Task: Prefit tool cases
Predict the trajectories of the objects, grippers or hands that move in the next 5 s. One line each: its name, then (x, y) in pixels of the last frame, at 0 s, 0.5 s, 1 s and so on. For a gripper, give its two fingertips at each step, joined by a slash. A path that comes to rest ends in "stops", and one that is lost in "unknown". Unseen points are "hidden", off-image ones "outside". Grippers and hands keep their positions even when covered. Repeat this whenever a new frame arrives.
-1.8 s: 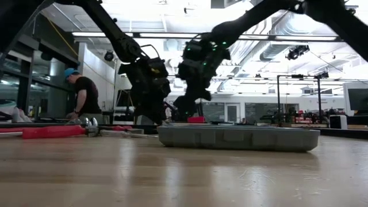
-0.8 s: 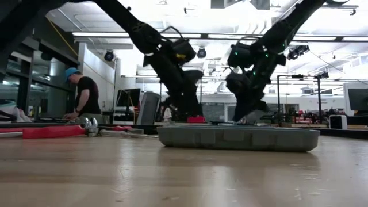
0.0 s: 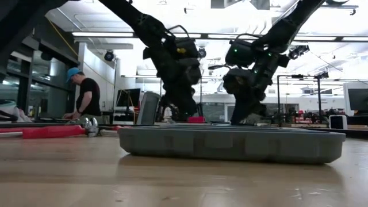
robot's left gripper: (191, 114)/(192, 112) (165, 116)/(167, 115) (150, 123)/(152, 121) (150, 128)/(152, 127) (164, 129)/(166, 127) (168, 118)/(169, 116) (172, 111)/(174, 108) (173, 119)/(175, 116) (170, 122)/(172, 120) stops
robot's right gripper: (233, 123)/(233, 123) (200, 106)/(200, 106) (178, 109)/(178, 109) (177, 116)/(177, 116) (188, 116)/(188, 116) (180, 102)/(180, 102) (180, 105)/(180, 105) (184, 121)/(184, 121) (181, 121)/(181, 121) (177, 122)/(177, 122) (181, 132)/(181, 132)

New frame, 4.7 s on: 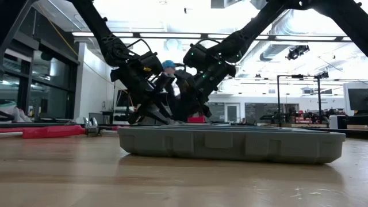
gray plastic tool case: (231, 143) (231, 143) (231, 143) (231, 143) (231, 143) (231, 143) (231, 143) (231, 143) (229, 143) (219, 143) (215, 143)
hex key set in red holder: hidden hidden hidden hidden (173, 116) (169, 95) (172, 87) (182, 73) (199, 59) (182, 80) (167, 95)
clear-handled tester screwdriver: (125, 134) (125, 134) (125, 134) (125, 134) (125, 134) (125, 134) (125, 134) (125, 134) (125, 134) (125, 134) (116, 135)
robot's left gripper: (169, 124)/(173, 119) (169, 124)/(173, 120) (174, 133)/(178, 129) (178, 131)/(180, 129) (173, 115)/(174, 115) (168, 96)/(168, 95) (164, 94)/(164, 93) (182, 71)/(183, 70) (196, 63)/(196, 62) (177, 88)/(177, 87) (166, 94)/(165, 93)
robot's right gripper: (174, 117)/(174, 117) (184, 136)/(184, 136) (184, 137)/(184, 137) (184, 136)/(184, 136) (184, 136)/(184, 136) (183, 115)/(183, 115) (188, 87)/(188, 87) (237, 79)/(237, 79) (299, 121)/(299, 121) (273, 142)/(273, 142) (221, 129)/(221, 129)

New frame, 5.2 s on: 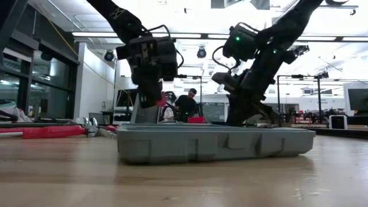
hex key set in red holder: (162, 99) (163, 112) (166, 121) (166, 122) (167, 122) (170, 121) (174, 120) (172, 122) (170, 125) stops
robot's left gripper: (159, 101)/(159, 100) (162, 116)/(162, 115) (162, 130)/(162, 129) (175, 124)/(175, 120) (174, 125)/(175, 121) (176, 120)/(176, 120) (182, 115)/(182, 114) (178, 126)/(178, 125) (177, 130)/(178, 125) (177, 129)/(179, 122) (179, 128)/(180, 121)
robot's right gripper: (227, 129)/(227, 129) (217, 116)/(217, 116) (211, 109)/(211, 109) (211, 109)/(211, 109) (211, 109)/(211, 109) (211, 109)/(211, 109) (210, 109)/(210, 109) (210, 109)/(210, 109) (210, 109)/(210, 109) (209, 115)/(209, 115) (203, 117)/(203, 117)

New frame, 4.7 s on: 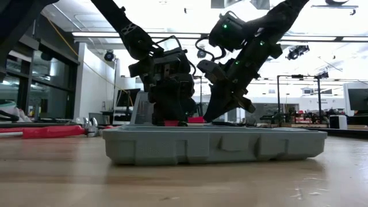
gray plastic tool case: (213, 145) (212, 144) (212, 144) (222, 147) (221, 146) (237, 151) (232, 146) (228, 143) stops
robot's left gripper: (180, 126)/(181, 119) (178, 123)/(180, 116) (164, 124)/(164, 120) (170, 125)/(170, 125) (176, 118)/(176, 118) (179, 138)/(179, 138) (186, 134)/(186, 134) (175, 108)/(175, 108) (145, 125)/(145, 125) (154, 102)/(154, 102) (155, 91)/(155, 91)
robot's right gripper: (206, 120)/(206, 120) (203, 117)/(203, 117) (202, 116)/(202, 116) (200, 114)/(200, 114) (199, 113)/(199, 113) (199, 113)/(199, 113) (199, 109)/(199, 109) (200, 100)/(200, 100) (183, 87)/(183, 87) (170, 46)/(170, 46) (148, 61)/(148, 61)

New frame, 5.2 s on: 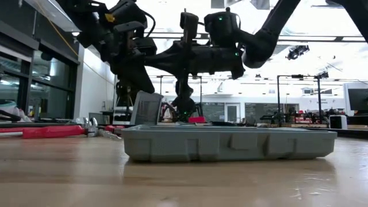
gray plastic tool case: (228, 143) (228, 143) (228, 143) (219, 141) (216, 141) (216, 141) (216, 141) (209, 140) (199, 140) (208, 138) (219, 137)
robot's left gripper: (154, 92)/(154, 92) (140, 86)/(140, 86) (141, 78)/(141, 78) (140, 80)/(140, 80) (135, 84)/(135, 84) (135, 85)/(135, 85) (138, 102)/(138, 102) (132, 141)/(132, 141) (154, 127)/(154, 127) (146, 131)/(146, 131) (148, 130)/(148, 130)
robot's right gripper: (145, 59)/(145, 59) (143, 68)/(143, 68) (138, 67)/(138, 67) (138, 71)/(138, 71) (127, 94)/(127, 94) (148, 42)/(148, 42) (211, 101)/(211, 101) (229, 133)/(229, 133) (224, 129)/(224, 129) (231, 136)/(231, 136) (220, 112)/(220, 112)

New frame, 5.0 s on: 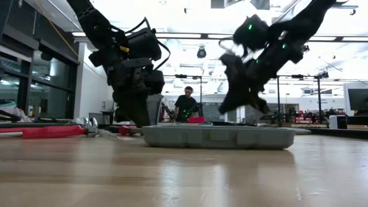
robot's left gripper: (148, 130)/(148, 130) (148, 129)/(148, 129) (177, 61)/(177, 61) (188, 67)/(188, 67) (197, 101)/(198, 101) (198, 110)/(203, 107) (201, 116)/(207, 113) (193, 112)/(198, 109) (178, 86)/(181, 82) (158, 69)/(161, 65) (146, 81)/(148, 77)
robot's right gripper: (220, 112)/(220, 112) (235, 22)/(235, 22) (276, 23)/(276, 23) (264, 59)/(264, 59) (245, 74)/(245, 74) (245, 77)/(245, 77) (244, 76)/(244, 76) (244, 77)/(244, 77) (211, 81)/(211, 81) (203, 106)/(203, 106) (197, 106)/(197, 106)

